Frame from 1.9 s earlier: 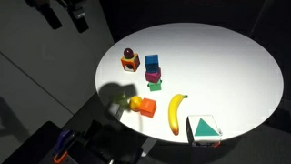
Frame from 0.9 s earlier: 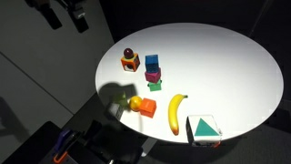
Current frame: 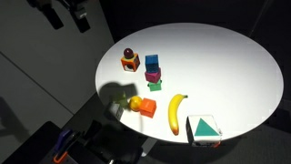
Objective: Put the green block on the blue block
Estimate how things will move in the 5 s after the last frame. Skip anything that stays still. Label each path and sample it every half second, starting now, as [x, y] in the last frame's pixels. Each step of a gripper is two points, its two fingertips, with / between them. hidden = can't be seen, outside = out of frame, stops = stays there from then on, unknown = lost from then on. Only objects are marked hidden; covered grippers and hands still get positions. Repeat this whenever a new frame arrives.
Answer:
gripper: [85, 32]/[61, 29] [92, 25]/[68, 23] [105, 21]/[81, 20] [115, 36]/[92, 33] [122, 44]/[101, 41] [125, 51]/[105, 48] [125, 52]/[105, 48] [126, 58]/[106, 54] [132, 65]/[112, 62] [134, 70]/[114, 68] [133, 76]/[113, 76]

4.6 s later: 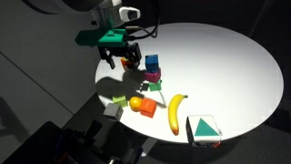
light green block: [120, 100] [120, 100] [120, 100] [120, 100] [120, 100] [120, 100] [121, 100] [123, 97] [123, 90] [124, 81] [128, 71]
gripper: [134, 71]/[114, 69] [132, 78]/[113, 77] [128, 85]/[109, 85] [127, 91]/[108, 93] [128, 95]/[109, 97] [128, 98]/[111, 100] [126, 99]/[115, 101] [129, 97]/[117, 98] [129, 90]/[117, 90] [130, 80]/[117, 80] [134, 71]/[121, 70]

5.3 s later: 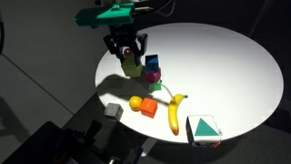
light green block: [132, 67] [134, 60] [138, 56] [143, 54] [146, 52] [148, 51] stops
gripper: [138, 66]/[124, 65] [141, 59]/[128, 57] [144, 56]/[131, 53] [149, 54]/[137, 52] [152, 52]/[140, 50] [154, 51]/[142, 49] [154, 50]/[142, 48] [154, 52]/[143, 49] [154, 52]/[143, 50] [157, 52]/[140, 49] [158, 51]/[138, 47]

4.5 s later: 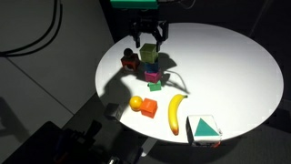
gripper: [157, 52]/[139, 48] [158, 51]/[138, 47] [154, 45]/[134, 42] [147, 41]/[126, 38] [137, 42]/[118, 38] [125, 43]/[107, 39] [116, 35]/[97, 32] [106, 27]/[87, 24] [97, 22]/[78, 19] [92, 22]/[73, 20] [92, 24]/[72, 21]

